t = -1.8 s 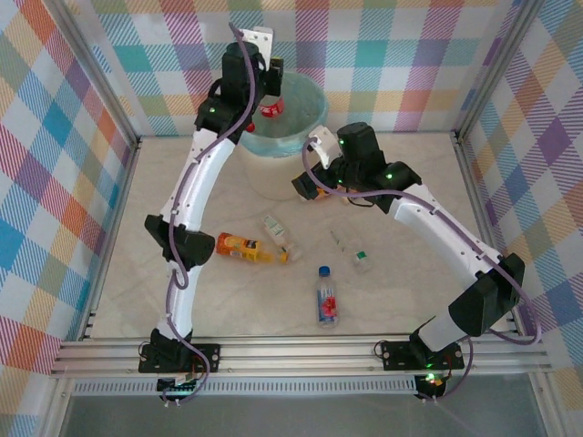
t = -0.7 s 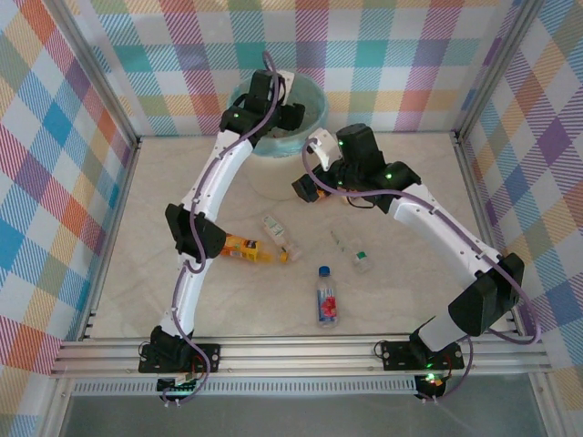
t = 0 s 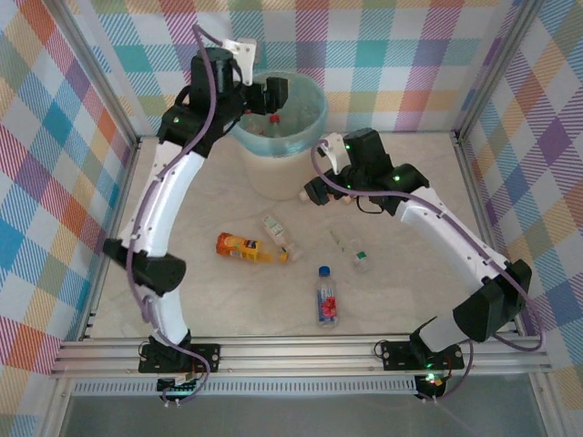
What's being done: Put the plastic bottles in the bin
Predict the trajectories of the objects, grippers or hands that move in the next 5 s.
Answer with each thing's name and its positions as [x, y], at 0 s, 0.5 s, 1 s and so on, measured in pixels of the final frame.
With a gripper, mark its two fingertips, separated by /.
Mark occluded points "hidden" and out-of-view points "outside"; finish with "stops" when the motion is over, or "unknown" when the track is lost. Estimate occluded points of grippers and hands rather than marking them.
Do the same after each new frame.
clear bottle with green label: [351, 249] [351, 249] [351, 249] [351, 249] [352, 249] [344, 238] [329, 223] [320, 222] [312, 205] [305, 147] [294, 107]
robot's left gripper: [250, 78]/[281, 82] [218, 139]/[248, 142] [216, 198]/[243, 198] [217, 201]/[244, 200] [216, 201]/[244, 200] [228, 194]/[255, 192] [271, 190]/[293, 186] [295, 199]/[315, 197] [299, 193]/[314, 191] [283, 116]/[302, 116] [268, 63]/[289, 62]
robot's right gripper: [311, 185]/[340, 166] [320, 210]/[348, 195] [329, 248]/[355, 240] [340, 255]/[368, 246] [340, 248]/[359, 240] [337, 234]/[352, 228] [312, 223]/[324, 213] [305, 226]/[317, 215] [305, 221]/[319, 208] [308, 186]/[336, 163] [311, 159]/[342, 131]

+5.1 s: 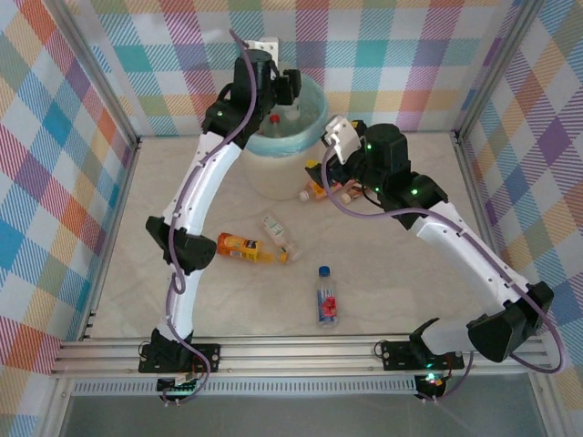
clear bottle with green label: [291, 104] [286, 126] hidden [302, 118] stops
water bottle with blue cap and flower label: [327, 298] [327, 298] [327, 298] [327, 298] [327, 298] [327, 298] [328, 298] [332, 299] [330, 293] [313, 255] [290, 228]
robot's left gripper: [269, 73]/[290, 73] [278, 106]/[296, 108] [270, 119]/[295, 119] [264, 90]/[293, 89] [254, 83]/[283, 84] [224, 153]/[253, 157] [217, 186]/[245, 188] [212, 187]/[241, 188] [214, 188]/[243, 188] [247, 186]/[272, 185] [267, 188]/[282, 187]
robot's right gripper: [311, 160]/[340, 131] [312, 163]/[341, 132] [310, 165]/[337, 135] [307, 162]/[335, 133] [303, 167]/[332, 144] [311, 217]/[335, 209] [319, 289]/[345, 279] [316, 301]/[339, 293] [324, 300]/[341, 293] [296, 249]/[310, 237] [275, 232]/[288, 217]

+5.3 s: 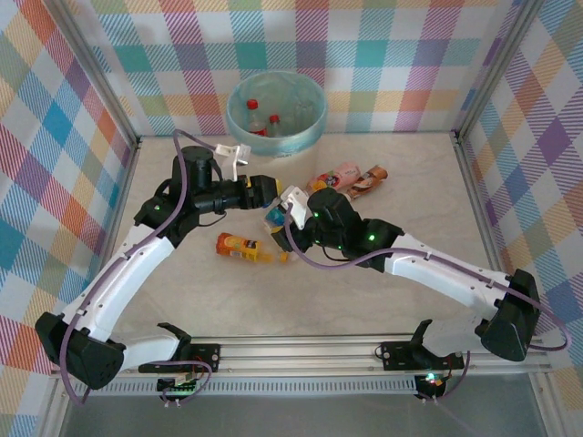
clear bottle with green label: [305, 117] [305, 117] [305, 117] [305, 117] [305, 117] [305, 117] [305, 117] [305, 117] [302, 117] [293, 117] [292, 117]
water bottle with blue cap and flower label: [278, 214] [278, 211] [275, 207] [276, 202] [272, 177] [266, 146] [265, 119] [287, 115] [282, 124] [275, 124] [272, 127]
robot's left gripper: [269, 187]/[281, 186] [268, 184]/[282, 183] [269, 179]/[280, 178] [273, 177]/[280, 176] [268, 167]/[275, 167] [262, 155]/[270, 155] [245, 81]/[256, 80] [283, 83]/[293, 84] [284, 99]/[294, 100] [267, 95]/[276, 95] [265, 102]/[274, 103]
robot's right gripper: [274, 230]/[287, 215] [274, 225]/[287, 211] [272, 219]/[285, 206] [273, 214]/[286, 200] [269, 206]/[285, 190] [265, 205]/[289, 180] [289, 168]/[323, 145] [306, 155]/[341, 134] [309, 157]/[343, 136] [305, 160]/[338, 138] [300, 155]/[333, 134]

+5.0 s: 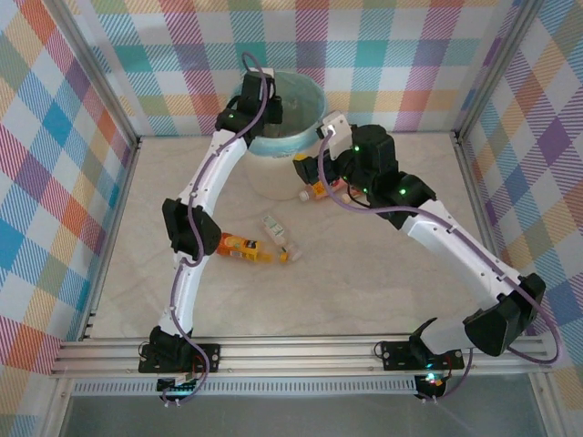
clear bottle with white label: [280, 235] [280, 235] [280, 235] [280, 235] [280, 235] [280, 235] [280, 237] [275, 184] [270, 132] [269, 103] [268, 105]
robot's left gripper: [266, 103]/[275, 103] [264, 109]/[285, 110] [252, 66]/[277, 64] [245, 125]/[270, 127] [198, 202]/[223, 202] [177, 225]/[203, 221] [174, 227]/[201, 223] [168, 215]/[197, 210] [172, 155]/[203, 152] [201, 104]/[230, 101] [202, 106]/[230, 103]
robot's right gripper: [300, 155]/[333, 134] [296, 156]/[328, 135] [299, 146]/[333, 126] [293, 177]/[320, 163] [275, 235]/[299, 222] [260, 229]/[283, 214] [259, 229]/[274, 217] [250, 219]/[262, 208] [235, 148]/[247, 133] [255, 68]/[270, 56] [259, 88]/[277, 75]

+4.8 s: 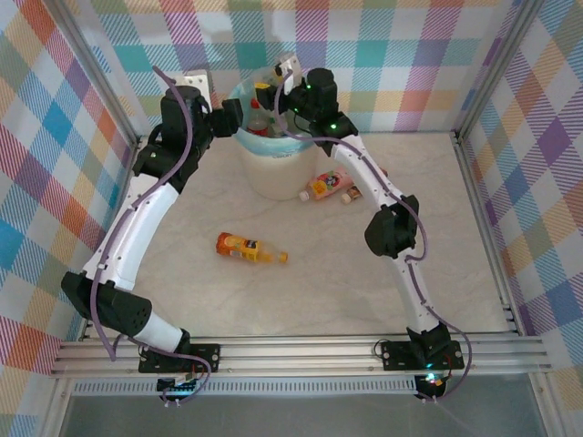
clear bottle with white label: [270, 96] [265, 118] [265, 122] [265, 126] stops
orange juice bottle with yellow cap: [250, 249] [250, 249] [250, 249] [250, 249] [250, 249] [250, 249] [250, 248] [249, 233] [246, 211] [247, 203] [246, 190]
robot's left gripper: [203, 105]/[231, 102] [202, 108]/[231, 104] [207, 110]/[235, 107] [206, 121]/[235, 121] [203, 174]/[231, 173] [189, 219]/[216, 208] [182, 227]/[209, 214] [167, 223]/[196, 206] [200, 195]/[222, 176] [218, 190]/[234, 171] [224, 179]/[235, 167]
robot's right gripper: [257, 84]/[272, 73] [258, 88]/[277, 75] [259, 91]/[276, 79] [281, 78]/[304, 65] [285, 222]/[299, 203] [269, 268]/[277, 242] [256, 262]/[265, 237] [261, 258]/[266, 242] [255, 227]/[263, 210] [253, 223]/[264, 208] [250, 219]/[265, 199]

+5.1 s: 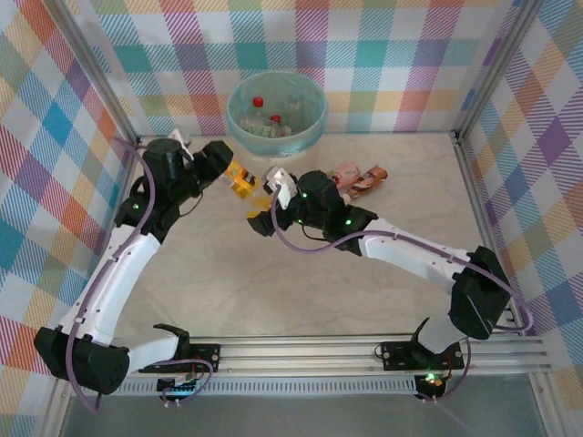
orange juice bottle with yellow cap: [244, 182] [255, 87] [278, 111] [276, 119] [271, 123] [265, 127] [263, 128] [265, 129] [270, 129] hidden hidden
robot's left gripper: [215, 161]/[227, 148] [229, 55]/[250, 48] [266, 79]/[287, 80] [260, 93]/[287, 95] [261, 89]/[287, 90] [263, 84]/[276, 84] [266, 110]/[267, 110] [253, 99]/[273, 98] [277, 85]/[301, 92] [335, 137]/[352, 155] [339, 143]/[356, 163]
robot's right gripper: [249, 213]/[270, 187] [292, 166]/[324, 141] [307, 162]/[339, 140] [306, 165]/[335, 144] [304, 167]/[333, 146] [302, 168]/[330, 147] [299, 169]/[327, 150] [307, 154]/[338, 140] [359, 146]/[391, 150] [371, 166]/[393, 177] [366, 170]/[385, 182]

